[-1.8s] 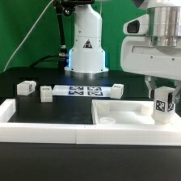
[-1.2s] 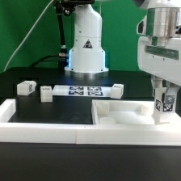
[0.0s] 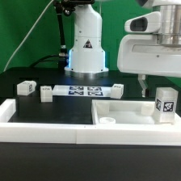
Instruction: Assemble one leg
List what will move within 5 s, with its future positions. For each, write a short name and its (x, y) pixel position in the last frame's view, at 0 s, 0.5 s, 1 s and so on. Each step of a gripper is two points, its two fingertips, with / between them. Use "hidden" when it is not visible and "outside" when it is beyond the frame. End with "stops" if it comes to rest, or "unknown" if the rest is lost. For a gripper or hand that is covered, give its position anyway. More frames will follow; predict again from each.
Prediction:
gripper: (151, 98)/outside (150, 100)/outside (160, 101)/(175, 102) (158, 101)/(174, 103) (156, 101)/(169, 104) (156, 100)/(164, 104) (155, 99)/(166, 106) (150, 99)/(176, 106) (149, 100)/outside (150, 101)/outside (157, 102)/(176, 102)

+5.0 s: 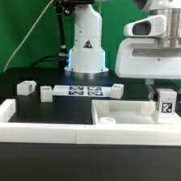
gripper: (157, 102)/(176, 102) (158, 101)/(174, 103) (159, 101)/(172, 104) (162, 101)/(168, 104) (163, 101)/(167, 104) (157, 99)/(177, 106) (152, 100)/outside (153, 101)/outside (149, 101)/outside (158, 102)/(174, 102) (157, 101)/(172, 103)

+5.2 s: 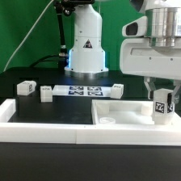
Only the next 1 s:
gripper: (157, 101)/(170, 103) (161, 100)/(168, 103) (163, 100)/(166, 104)

